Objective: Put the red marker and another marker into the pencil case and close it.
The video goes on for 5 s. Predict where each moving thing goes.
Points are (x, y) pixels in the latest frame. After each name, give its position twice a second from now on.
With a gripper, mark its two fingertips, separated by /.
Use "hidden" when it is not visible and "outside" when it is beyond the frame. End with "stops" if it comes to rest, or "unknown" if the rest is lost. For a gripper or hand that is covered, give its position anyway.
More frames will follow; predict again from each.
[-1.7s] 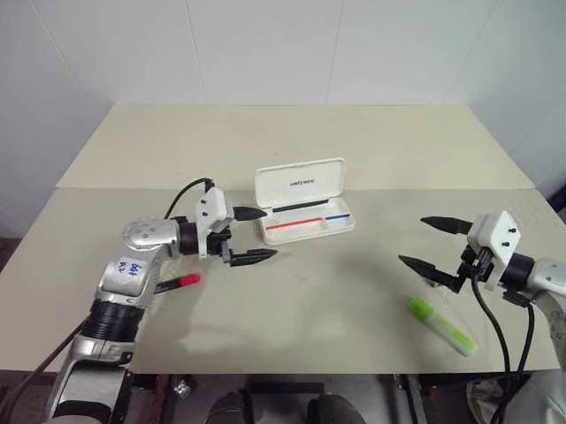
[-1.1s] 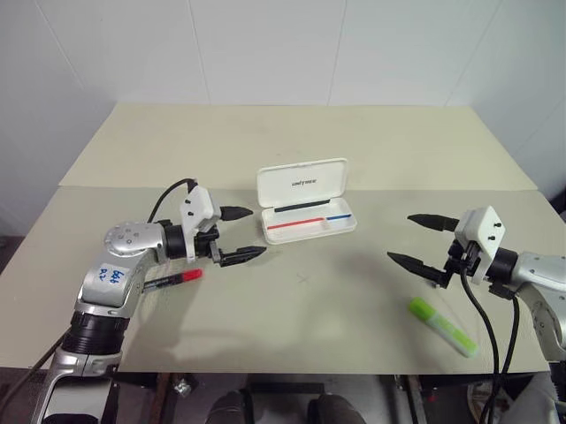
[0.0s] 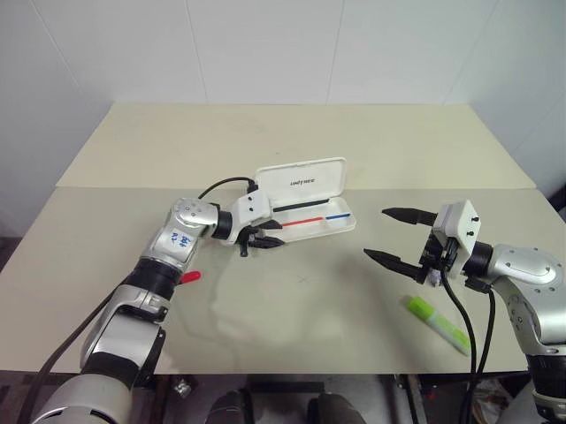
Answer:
white pencil case: (306, 201) (308, 201) (310, 201) (317, 206) (329, 226) (332, 247) stops
left gripper: (283, 227)/(285, 243) (286, 231)/(288, 243) (289, 236)/(290, 244) (293, 243)/(293, 250) (300, 264)/(301, 272) (302, 284)/(304, 293) (312, 280)/(311, 297) (300, 260)/(298, 292) (230, 240)/(233, 282) (163, 261)/(167, 299) (160, 278)/(162, 311)
right gripper: (381, 211)/(363, 250) (381, 208)/(363, 247) (381, 205)/(362, 244) (388, 206)/(368, 245) (404, 216)/(384, 254) (417, 227)/(394, 263) (415, 224)/(392, 260) (408, 220)/(386, 256) (387, 212)/(370, 253) (366, 209)/(354, 254) (368, 213)/(354, 256)

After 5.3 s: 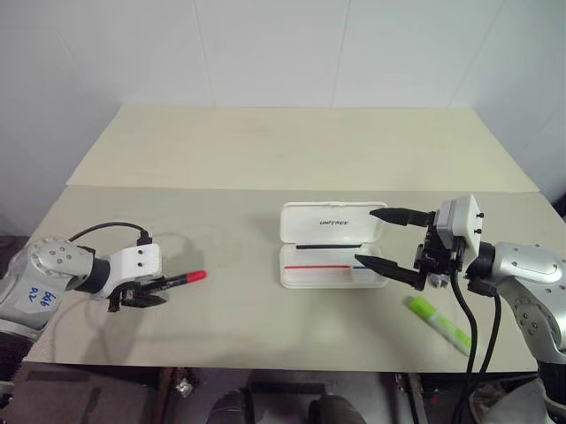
black marker with red cap: (168, 284) (177, 276) (233, 264) (286, 256) (314, 252) (328, 250) stops
green highlighter: (444, 327) (444, 327) (444, 327) (444, 327) (444, 327) (444, 327) (444, 327) (444, 327) (444, 327) (444, 327) (421, 300)
left gripper: (164, 277)/(166, 301) (175, 271)/(178, 282) (230, 259)/(232, 271) (280, 251)/(282, 262) (306, 248)/(307, 259) (320, 247)/(322, 259) (332, 242)/(331, 270) (303, 230)/(299, 274) (279, 246)/(266, 293) (283, 250)/(269, 298) (277, 245)/(264, 292)
right gripper: (369, 212)/(354, 255) (369, 209)/(354, 253) (379, 216)/(362, 258) (394, 223)/(373, 261) (402, 228)/(378, 265) (408, 229)/(381, 265) (407, 227)/(380, 263) (420, 255)/(398, 289) (466, 295)/(446, 329) (470, 321)/(452, 352) (440, 294)/(428, 321)

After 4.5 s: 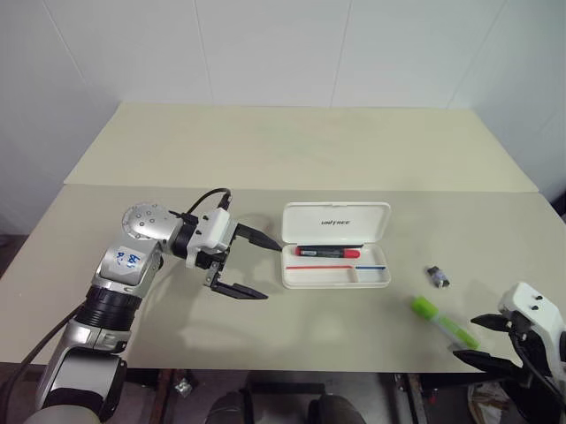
green highlighter: (444, 327) (421, 300) (397, 274) (354, 266) (323, 276) (317, 275) (319, 276) stops
left gripper: (283, 250)/(269, 298) (277, 245)/(264, 292) (270, 240)/(259, 287) (256, 243)/(249, 288) (247, 246)/(244, 290) (249, 245)/(247, 290) (251, 241)/(249, 286) (261, 238)/(257, 284) (275, 238)/(268, 283) stops
right gripper: (470, 321)/(452, 352) (440, 294)/(428, 321) (410, 268)/(404, 290) (361, 259)/(361, 278) (327, 268)/(330, 284) (318, 260)/(324, 281) (314, 241)/(321, 274) (350, 231)/(347, 268) (436, 252)/(414, 276) (463, 264)/(435, 276) (449, 269)/(428, 276)

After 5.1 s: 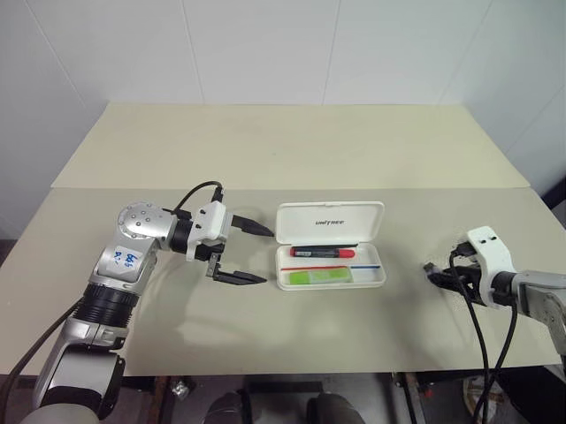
white pencil case: (333, 246) (330, 246) (328, 246) (328, 246) (328, 246) (328, 246) (328, 246) (328, 246) (330, 249) (333, 251) (335, 261)
small gray and purple eraser: (434, 273) (405, 264) (375, 255) (370, 272) (370, 273) (369, 275) (369, 275) (369, 275) (371, 275) stops
left gripper: (274, 235)/(267, 280) (273, 236)/(267, 280) (272, 237)/(266, 281) (267, 238)/(263, 284) (267, 237)/(262, 283) (266, 235)/(262, 280) (254, 229)/(252, 266) (245, 228)/(245, 250) (260, 225)/(259, 240) (274, 222)/(273, 230) (288, 236)/(286, 240)
right gripper: (442, 269)/(427, 276) (409, 260)/(400, 268) (376, 250)/(372, 260) (371, 267)/(369, 278) (367, 257)/(369, 282) (368, 246)/(372, 282) (389, 239)/(388, 281) (408, 228)/(403, 274) (408, 226)/(402, 272) (408, 225)/(400, 269) (408, 226)/(398, 268)

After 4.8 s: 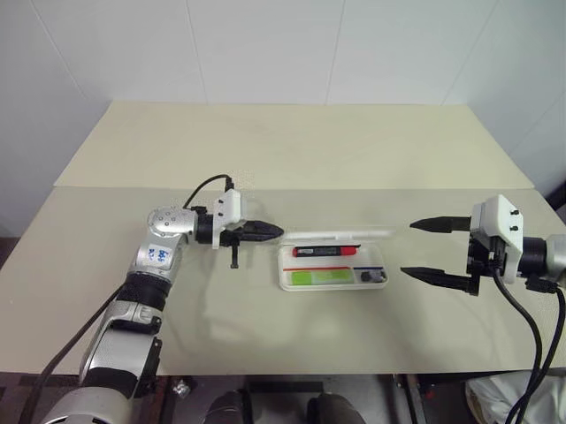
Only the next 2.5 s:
left gripper: (284, 231)/(282, 235) (294, 244)/(293, 249) (304, 258)/(304, 262) (313, 266)/(313, 271) (304, 241)/(303, 246) (255, 204)/(262, 236)
right gripper: (409, 226)/(401, 269) (405, 226)/(394, 268) (401, 225)/(388, 266) (394, 226)/(380, 266) (392, 223)/(378, 263) (395, 219)/(380, 258)

